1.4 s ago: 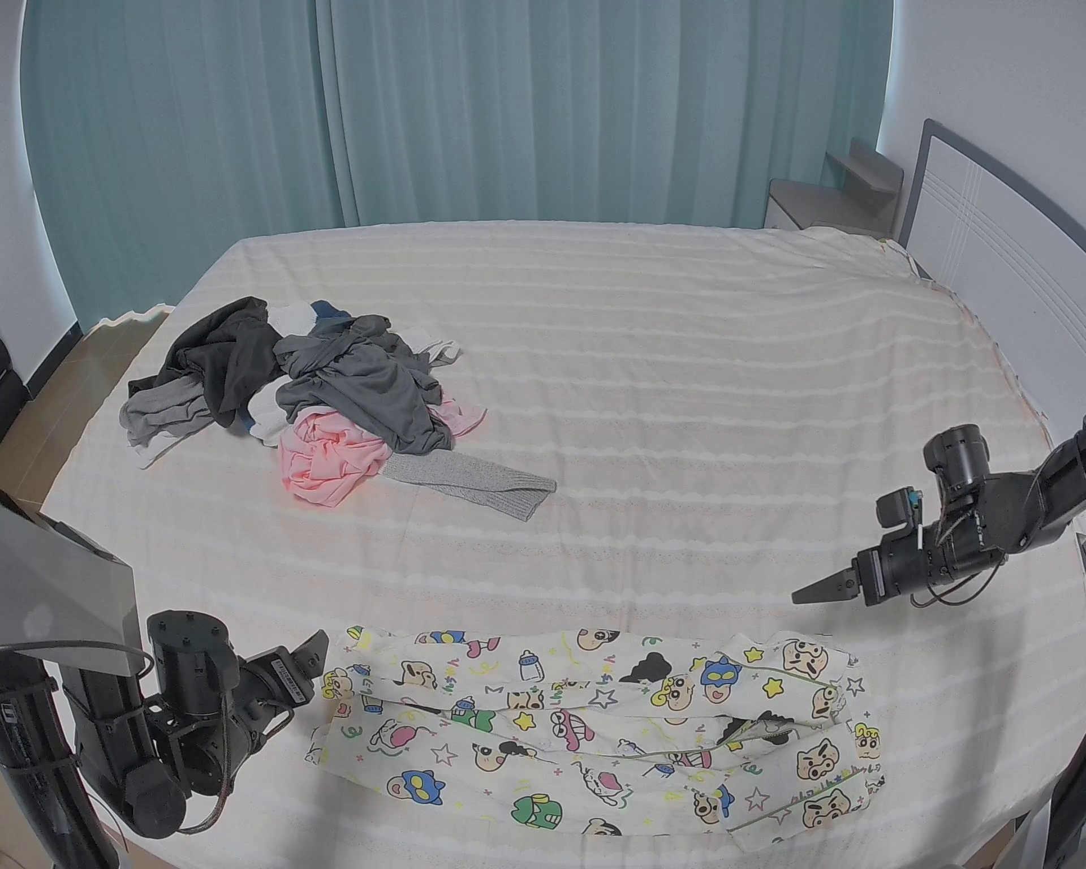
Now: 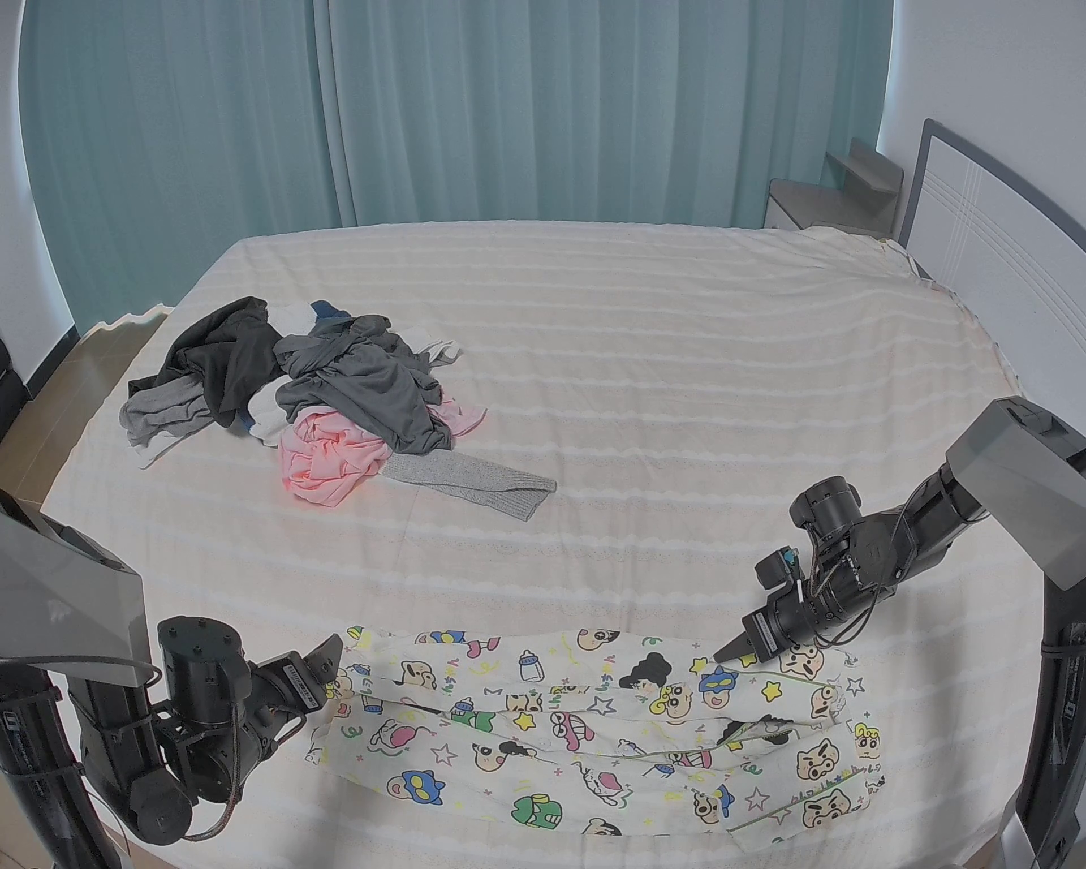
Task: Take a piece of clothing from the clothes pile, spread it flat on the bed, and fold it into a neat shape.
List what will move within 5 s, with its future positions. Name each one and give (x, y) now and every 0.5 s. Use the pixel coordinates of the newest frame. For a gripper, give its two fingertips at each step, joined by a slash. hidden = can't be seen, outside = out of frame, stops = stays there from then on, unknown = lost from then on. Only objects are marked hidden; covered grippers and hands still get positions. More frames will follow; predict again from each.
robot's left gripper: (262, 667)/(332, 639) (262, 667)/(332, 639) (260, 664)/(330, 635) (260, 663)/(330, 635) (260, 663)/(330, 635) (271, 659)/(336, 627) (290, 657)/(346, 617) (306, 672)/(352, 611) (309, 660)/(351, 594) (314, 636)/(363, 574) (349, 616)/(403, 554)
robot's right gripper: (714, 648)/(728, 641) (713, 638)/(716, 637) (681, 642)/(683, 640) (663, 643)/(699, 618) (696, 629)/(748, 600) (742, 672)/(792, 647) (813, 666)/(862, 639) (911, 657)/(952, 637) (935, 684)/(966, 662) (932, 695)/(963, 671) (930, 702)/(961, 676)

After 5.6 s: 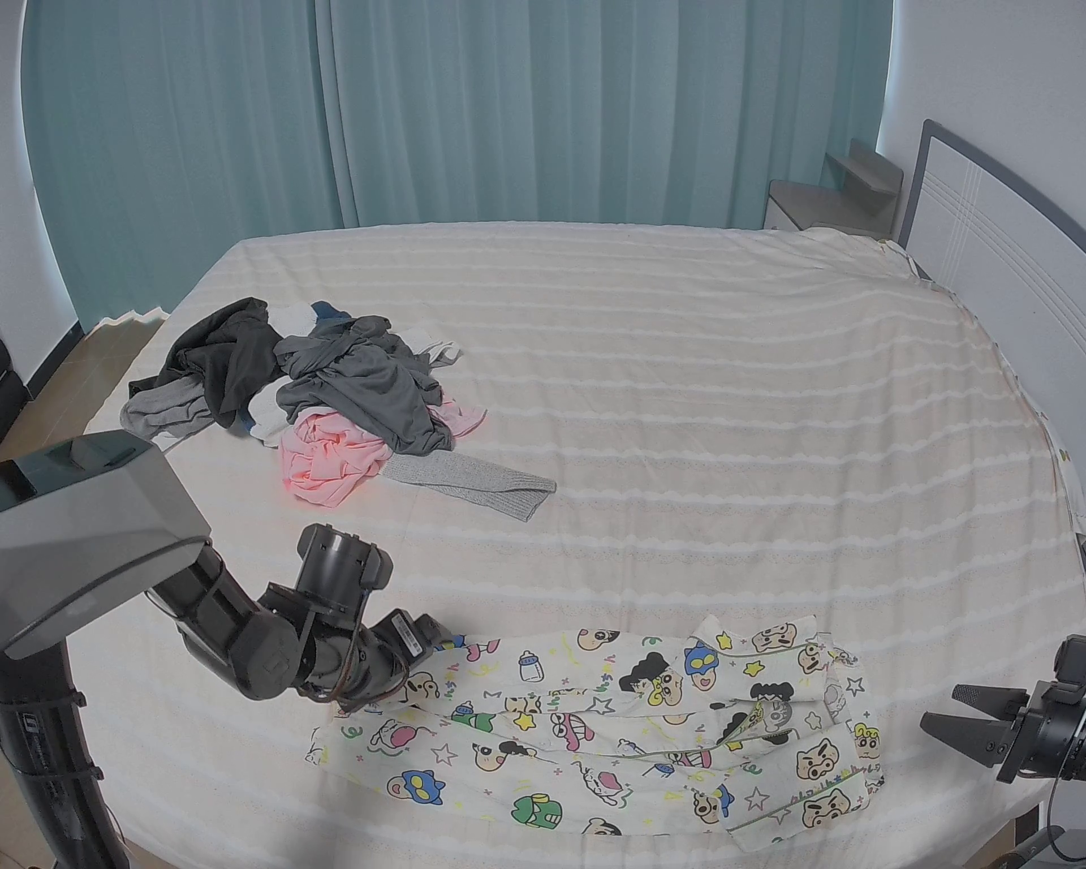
white cartoon-print garment: (611, 726) (611, 726) (611, 726) (611, 726) (611, 726) (611, 726) (611, 727) (610, 728) (601, 728) (574, 727) (518, 721)
robot's left gripper: (383, 684)/(446, 635) (352, 681)/(421, 643) (321, 659)/(386, 617) (304, 677)/(375, 666) (326, 685)/(394, 694) (346, 696)/(410, 701) (358, 706)/(414, 710) (382, 708)/(386, 708) (358, 699)/(361, 699) (324, 683)/(327, 683) (264, 665)/(267, 664)
robot's right gripper: (927, 709)/(958, 682) (926, 711)/(957, 684) (926, 713)/(956, 686) (924, 717)/(954, 689) (921, 723)/(952, 694) (917, 730)/(949, 700) stops

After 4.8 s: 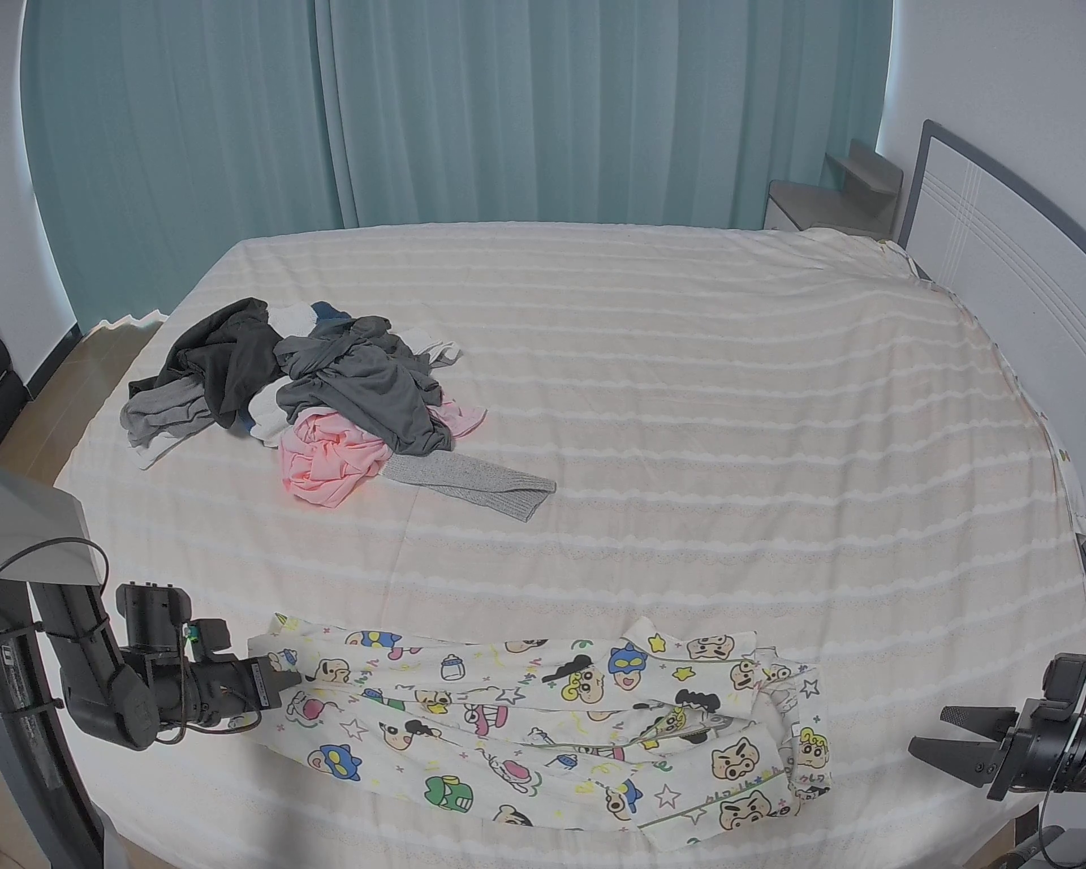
white cartoon-print garment: (548, 725) (473, 714) (428, 706) (428, 701) (428, 696) (434, 695) (448, 700) (469, 706) stops
robot's left gripper: (291, 676)/(294, 675) (209, 645)/(211, 644) (115, 619)/(116, 617) (115, 598)/(117, 596) (249, 581)/(252, 580) (461, 616)/(466, 616) (544, 637)/(550, 637) (517, 636)/(605, 620) (435, 601)/(517, 592) (397, 627)/(472, 608) (350, 650)/(410, 607)
robot's right gripper: (915, 734)/(946, 704) (914, 737)/(945, 707) (911, 738)/(943, 709) (911, 738)/(942, 709) (911, 738)/(942, 710) (910, 738)/(941, 710) (910, 739)/(941, 711) (909, 740)/(940, 711) (910, 737)/(940, 707) (875, 747)/(906, 701) (715, 710)/(765, 675)

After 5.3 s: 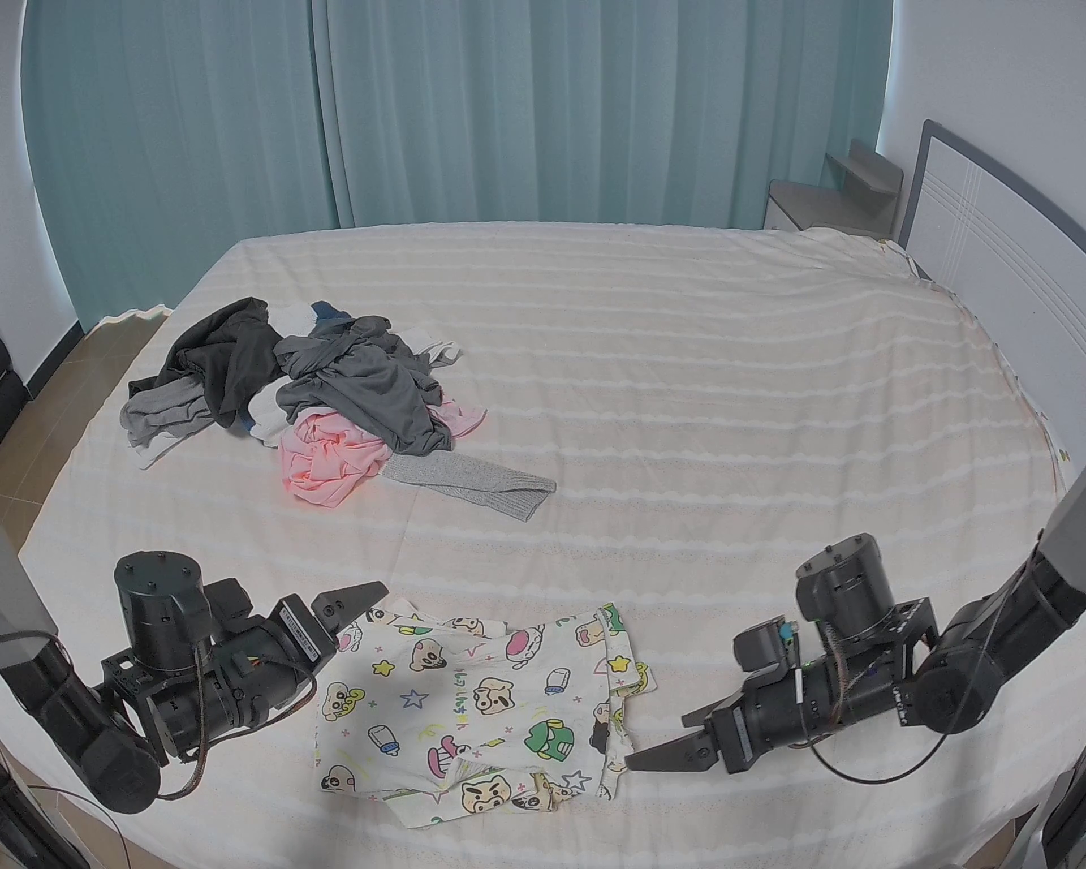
robot's left gripper: (333, 641)/(378, 589) (323, 660)/(363, 608) (315, 672)/(349, 621) (315, 677)/(349, 625) stops
robot's right gripper: (628, 750)/(684, 711) (568, 807)/(625, 761) (539, 798)/(597, 754) (542, 791)/(602, 752) (548, 786)/(609, 748) (538, 787)/(599, 748) (580, 770)/(582, 768) (611, 773)/(614, 771) (633, 789)/(636, 787) (628, 764)/(631, 762) (575, 644)/(638, 633)

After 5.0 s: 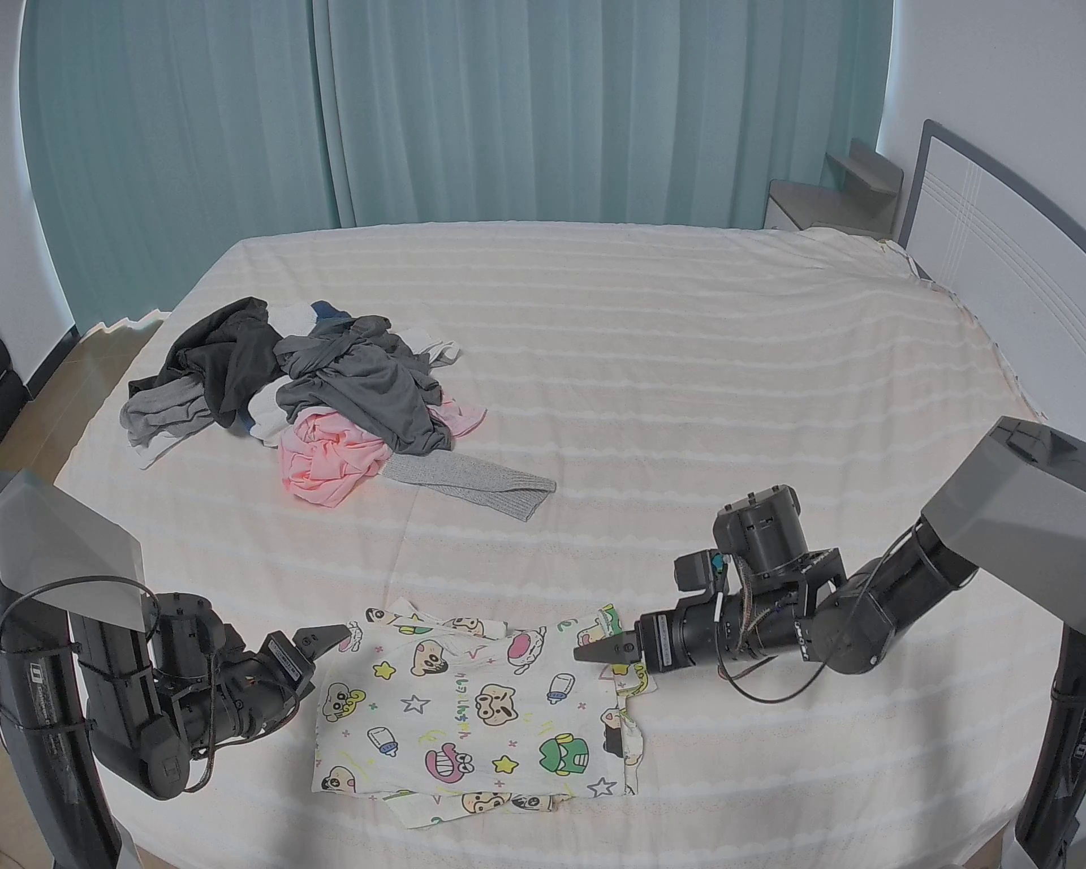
robot's left gripper: (310, 681)/(343, 630) (312, 688)/(346, 637) (313, 691)/(347, 640) (313, 692)/(347, 641) (313, 692)/(347, 642) (313, 692)/(347, 642) (312, 694)/(348, 645) (312, 708)/(357, 673) (301, 711)/(353, 713) (335, 684)/(381, 676) (377, 673)/(423, 667)
robot's right gripper: (575, 644)/(638, 633) (556, 610)/(620, 609) (543, 621)/(602, 618) (591, 610)/(594, 610) (607, 606)/(609, 606) (615, 608)/(626, 609) (629, 600)/(696, 603) (773, 542)/(834, 562) (939, 583)/(961, 592) (967, 591)/(982, 593) (968, 594)/(982, 595)

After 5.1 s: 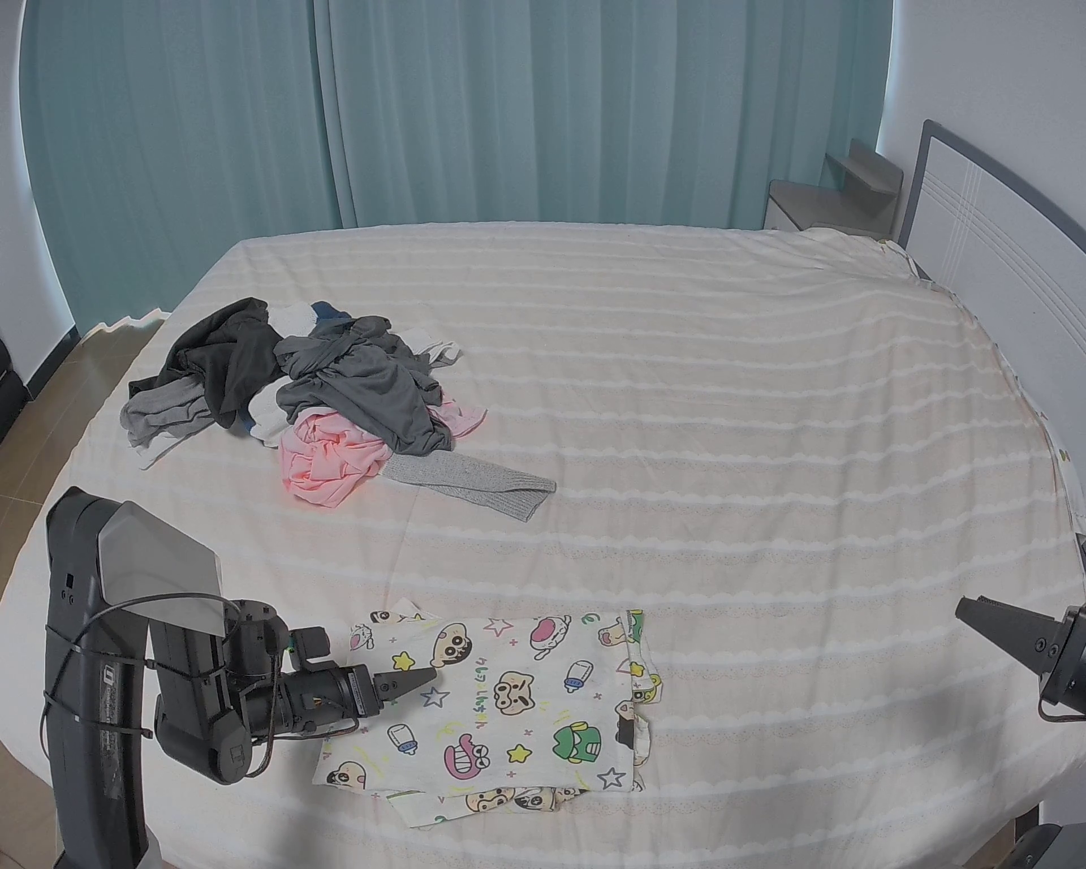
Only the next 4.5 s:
white cartoon-print garment: (485, 708) (471, 708) (440, 703) (340, 677) (288, 666) (268, 664) (247, 663) stops
robot's left gripper: (383, 674)/(430, 669) (401, 684)/(408, 684) (329, 653)/(335, 651) (223, 624)/(228, 620) (155, 619)/(159, 614) (127, 623)/(130, 617) (111, 644)/(128, 606) (73, 588)/(79, 552) (120, 544)/(87, 520) (199, 738)/(103, 778)
robot's right gripper: (969, 592)/(982, 593) (971, 591)/(982, 591) (970, 594)/(982, 593) (968, 603)/(977, 600) (966, 606)/(976, 603) (962, 614)/(972, 608) (960, 617)/(971, 612) (973, 609)/(986, 598) (1027, 643)/(1051, 620) (1056, 698)/outside

